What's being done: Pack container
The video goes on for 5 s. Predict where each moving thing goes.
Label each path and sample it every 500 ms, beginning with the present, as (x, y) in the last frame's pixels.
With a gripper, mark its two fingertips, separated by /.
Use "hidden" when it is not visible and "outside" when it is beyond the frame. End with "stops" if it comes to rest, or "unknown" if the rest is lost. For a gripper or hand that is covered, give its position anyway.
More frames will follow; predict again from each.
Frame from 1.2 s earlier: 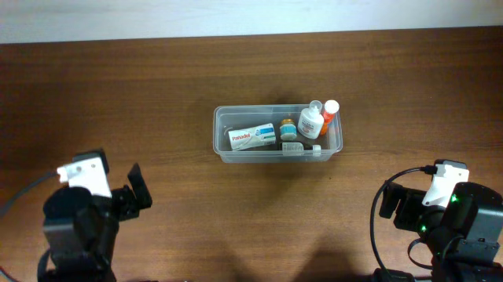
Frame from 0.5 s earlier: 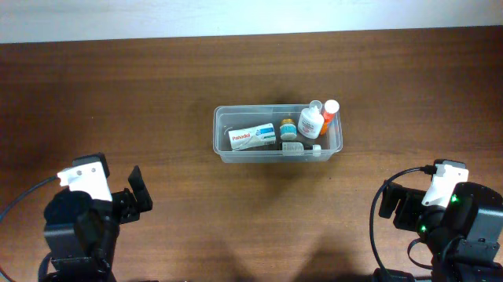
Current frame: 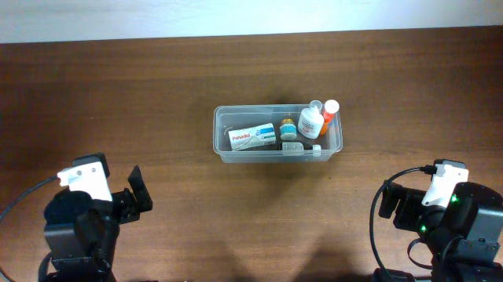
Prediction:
robot's left gripper: (88, 180)/(137, 169) (88, 180)/(137, 169) (88, 181)/(137, 169) (88, 181)/(138, 169) (88, 181)/(137, 169) (87, 186)/(137, 174) (101, 193)/(145, 182) (113, 185)/(155, 177) stops
robot's right gripper: (385, 184)/(431, 192) (375, 170)/(421, 167) (357, 167)/(404, 158) (351, 175)/(393, 165) stops

